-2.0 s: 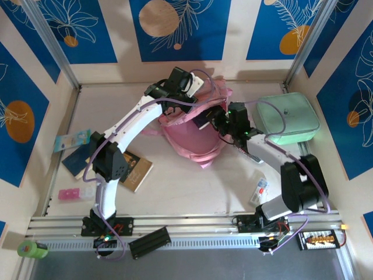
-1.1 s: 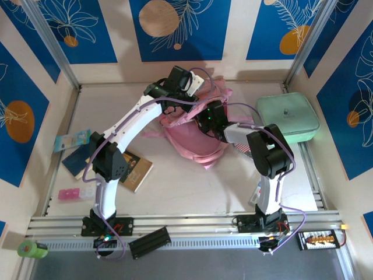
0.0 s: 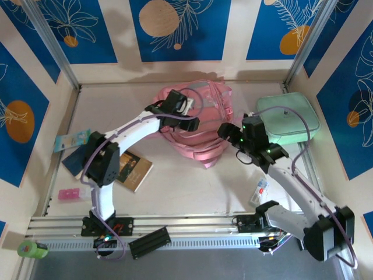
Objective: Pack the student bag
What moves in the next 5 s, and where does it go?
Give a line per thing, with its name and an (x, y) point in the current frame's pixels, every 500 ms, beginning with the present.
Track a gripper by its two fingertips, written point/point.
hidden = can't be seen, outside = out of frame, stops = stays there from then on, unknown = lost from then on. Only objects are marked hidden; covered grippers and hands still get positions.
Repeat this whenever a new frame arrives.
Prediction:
brown and black book: (128, 169) (128, 169) (137, 167) (149, 164) (151, 163) (151, 163) (152, 163) (154, 162) stops
robot's left gripper: (182, 120)/(195, 124) (121, 147)/(140, 140) (128, 157)/(144, 149) (158, 156)/(173, 150) (135, 149)/(152, 139) (132, 163)/(146, 156) (135, 166)/(147, 160) (137, 166)/(149, 161) (142, 157)/(150, 152) (142, 160)/(149, 155) (137, 161)/(146, 156)
robot's right gripper: (222, 129)/(236, 136) (194, 132)/(209, 135) (187, 134)/(202, 136) (188, 134)/(202, 137) (171, 143)/(183, 142) (165, 158)/(172, 157) (167, 158)/(171, 157) (168, 157)/(171, 156) (171, 155)/(172, 155) (173, 154)/(174, 154) (174, 155)/(175, 155)

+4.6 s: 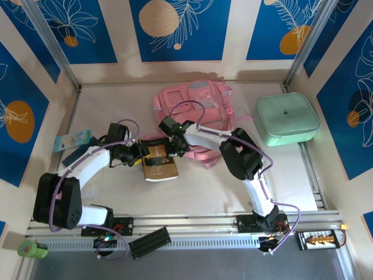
brown and black book: (158, 159) (155, 161) (153, 162) (153, 162) (153, 162) (156, 160) (157, 158) (151, 141) (160, 113) (181, 101) (185, 97)
robot's left gripper: (142, 160)/(149, 155) (136, 162)/(146, 157) (131, 165)/(142, 159) (134, 165)/(143, 161) (137, 167)/(146, 162) (140, 166)/(147, 161) (148, 158)/(151, 155) (142, 145)/(143, 144) (148, 116)/(149, 115) (177, 109)/(177, 108) (179, 103)/(180, 102)
robot's right gripper: (174, 155)/(174, 154) (174, 155)/(175, 155) (166, 157)/(173, 155) (166, 160)/(170, 159) (168, 159)/(170, 158) (169, 158)/(171, 158) (171, 157)/(173, 157) (169, 155)/(178, 154) (183, 131)/(193, 137) (195, 115)/(197, 126) (195, 108)/(194, 121)

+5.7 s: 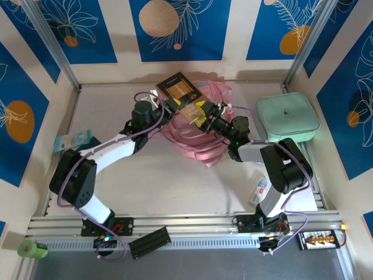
pink backpack: (194, 121) (194, 121) (194, 121) (194, 121) (194, 121) (194, 121) (195, 123) (197, 127) stops
brown and black book: (183, 98) (181, 100) (190, 107) (220, 112) (245, 117) (249, 119) (254, 121) (250, 124) (219, 124) (207, 122) (201, 120)
robot's left gripper: (178, 104)/(179, 103) (176, 106)/(177, 105) (172, 118)/(180, 112) (180, 117)/(198, 120) (194, 128)/(206, 142) (199, 129)/(203, 135) (200, 125)/(200, 125) (196, 103)/(197, 103) stops
robot's right gripper: (198, 103)/(195, 113) (196, 109)/(195, 115) (202, 113)/(202, 115) (237, 116)/(238, 117) (252, 127)/(253, 129) (255, 128)/(256, 130) (260, 131)/(261, 133) (259, 134)/(260, 136) (228, 133)/(229, 135) (216, 127)/(217, 129) (207, 125)/(208, 129)

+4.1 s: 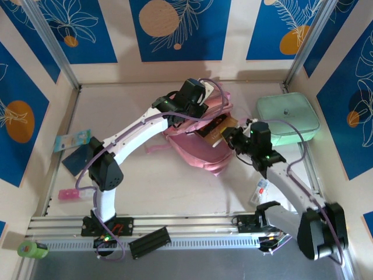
pink backpack: (197, 128) (196, 127) (195, 126) (194, 125) (190, 125) stops
brown and black book: (212, 124) (206, 121) (200, 119) (195, 117) hidden hidden hidden hidden hidden hidden hidden
navy book with yellow label: (86, 157) (86, 157) (86, 157) (86, 157) (86, 157) (86, 157) (86, 157) (87, 157) (89, 157) (89, 157) (97, 158)
robot's left gripper: (198, 103)/(199, 104) (199, 105)/(200, 105) (198, 104)/(198, 105) (195, 103)/(196, 103) (191, 120)/(197, 123) (148, 121)/(166, 121) (97, 152)/(116, 142) (94, 162)/(110, 150) (106, 161)/(123, 151) (113, 151)/(131, 143) (89, 157)/(106, 146)
robot's right gripper: (223, 131)/(223, 133) (215, 126)/(216, 128) (204, 125)/(207, 131) (208, 124)/(212, 134) (233, 133)/(243, 145) (230, 124)/(246, 135) (208, 123)/(225, 129) (200, 123)/(218, 127) (199, 125)/(218, 130) (199, 125)/(217, 130) (197, 126)/(214, 131)

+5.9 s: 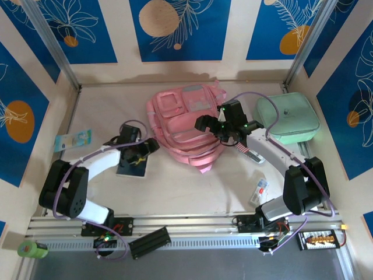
navy book with yellow label: (133, 159) (146, 164) (146, 164) (149, 163) (152, 162) (154, 161) (154, 159) (150, 152) (144, 138) (157, 116) (185, 101)
robot's left gripper: (141, 159)/(156, 148) (142, 157)/(159, 148) (125, 162)/(140, 154) (129, 166)/(141, 161) (136, 169)/(146, 164) (141, 165)/(149, 160) (143, 163)/(148, 158) (145, 159)/(147, 157) (135, 140)/(136, 139) (152, 113)/(153, 112) (179, 105)/(179, 104)
robot's right gripper: (197, 126)/(213, 133) (186, 133)/(200, 137) (157, 151)/(167, 149) (158, 160)/(165, 158) (161, 157)/(165, 156) (163, 155)/(167, 154) (164, 154)/(167, 153) (164, 154)/(167, 153) (165, 143)/(175, 141) (191, 128)/(201, 134) (200, 115)/(204, 126)

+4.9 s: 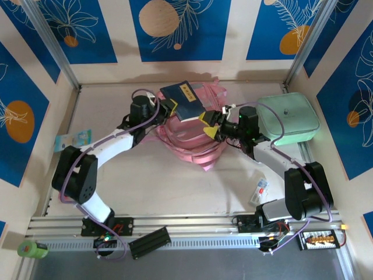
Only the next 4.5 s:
navy book with yellow label: (183, 101) (193, 97) (202, 100) (211, 102) (226, 109) (240, 116) (244, 118) (244, 119) (240, 122) (227, 125)
robot's left gripper: (175, 105)/(176, 104) (186, 103)/(187, 101) (186, 103)/(186, 101) (176, 115)/(186, 106) (180, 122)/(199, 128) (195, 128)/(206, 141) (196, 129)/(202, 136) (197, 131)/(200, 135) (196, 121)/(196, 121) (194, 107)/(195, 107)
robot's right gripper: (199, 118)/(204, 129) (201, 108)/(201, 121) (203, 107)/(203, 110) (214, 111)/(214, 112) (238, 121)/(238, 122) (243, 125)/(244, 126) (247, 126)/(248, 127) (248, 127)/(248, 128) (254, 130)/(254, 131) (232, 133)/(233, 134)

